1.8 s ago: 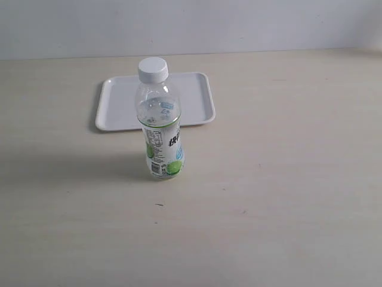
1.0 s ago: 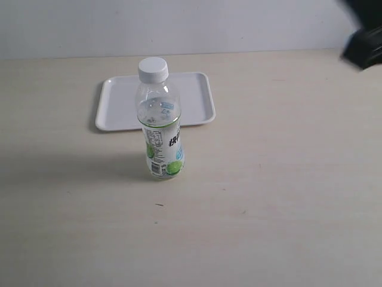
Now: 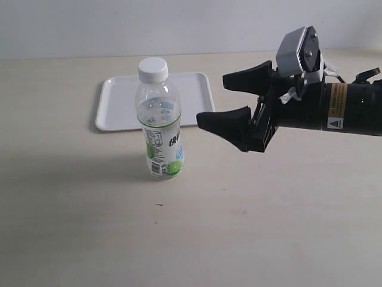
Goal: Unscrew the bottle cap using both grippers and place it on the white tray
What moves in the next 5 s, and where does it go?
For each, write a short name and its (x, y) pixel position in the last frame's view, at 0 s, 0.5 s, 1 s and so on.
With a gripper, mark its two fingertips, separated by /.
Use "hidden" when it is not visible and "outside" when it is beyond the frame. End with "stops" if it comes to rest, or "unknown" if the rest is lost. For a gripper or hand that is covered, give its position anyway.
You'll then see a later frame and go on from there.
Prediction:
white bottle cap: (153, 70) (153, 70) (153, 70) (153, 70) (153, 70) (153, 70) (153, 68) (157, 67) (161, 69) (165, 73) (165, 74)
robot's left gripper: outside outside outside (39, 66)/(46, 67) (107, 114)/(133, 153) (152, 110)/(176, 146) (167, 120)/(181, 141) (165, 118)/(180, 139) (162, 120)/(175, 144) (162, 122)/(174, 147) (162, 122)/(174, 148)
robot's right gripper: (196, 122)/(220, 85) (219, 101)/(224, 93) (214, 98)/(233, 76) (219, 87)/(241, 68) (222, 91)/(247, 70) (222, 89)/(247, 68) (222, 89)/(247, 68) (223, 83)/(250, 66) (204, 5)/(231, 8) outside outside

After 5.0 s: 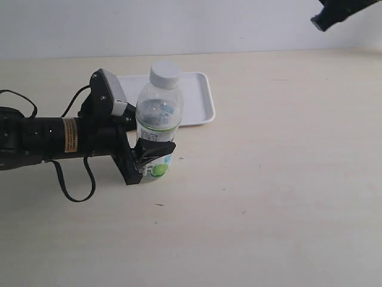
robot's right gripper: outside (272, 57)/(307, 49) (168, 56)/(207, 47) (149, 63)/(189, 56) (143, 79)/(182, 73) (147, 77)/(179, 72) (151, 77)/(179, 72) (157, 83)/(173, 66) (166, 88)/(163, 63) (174, 88)/(156, 63) (180, 84)/(151, 65)

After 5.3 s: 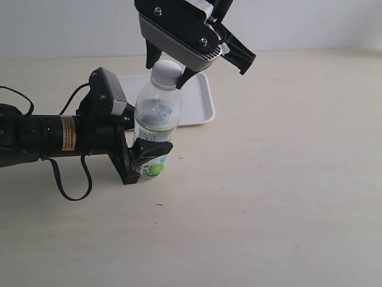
robot's right gripper: (180, 84)/(152, 64) (182, 92)/(136, 57) (169, 92)/(144, 38) (147, 85)/(171, 44) (147, 78)/(190, 51) (147, 83)/(191, 62) (154, 80)/(180, 69) (154, 80)/(177, 70) (161, 86)/(170, 65) (172, 88)/(163, 63) (182, 82)/(154, 62)

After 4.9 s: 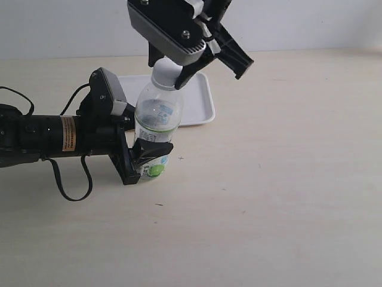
white bottle cap: (167, 72) (168, 65) (165, 43) hidden hidden (207, 28) (190, 66) (190, 84) (190, 94) stops
clear plastic bottle with lime label: (158, 123) (157, 120) (157, 117) (154, 115) (150, 115) (146, 119) stops
robot's left gripper: (161, 122)/(173, 148) (159, 120)/(173, 145) (160, 118)/(174, 142) (160, 113)/(175, 136) (151, 109)/(169, 131) (151, 119)/(169, 140) stops
robot's right gripper: (180, 85)/(155, 63) (183, 76)/(155, 57) (178, 61)/(149, 38) outside outside (195, 34)/(214, 32) (182, 70)/(199, 67) (179, 87)/(196, 85) (180, 94)/(197, 93) (178, 95)/(199, 92) (175, 86)/(201, 83)

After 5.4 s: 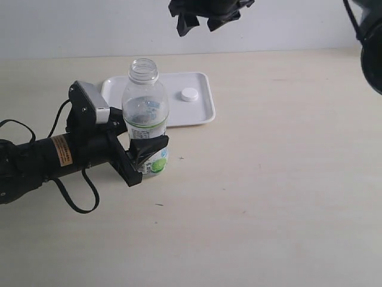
robot's left gripper: (151, 117)/(168, 139) (152, 119)/(169, 142) (151, 119)/(169, 143) (145, 119)/(169, 150) (131, 128)/(157, 158) (105, 134)/(121, 150) (28, 117)/(29, 117) outside outside outside outside
robot's right gripper: (181, 32)/(210, 28) (190, 2)/outside (191, 3)/outside (191, 3)/outside outside outside stops

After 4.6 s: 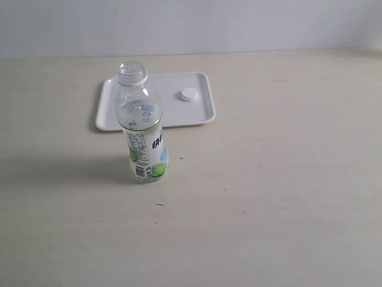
robot's right gripper: outside outside outside outside outside outside (215, 45)/(245, 39) (282, 66)/(320, 49) outside outside outside

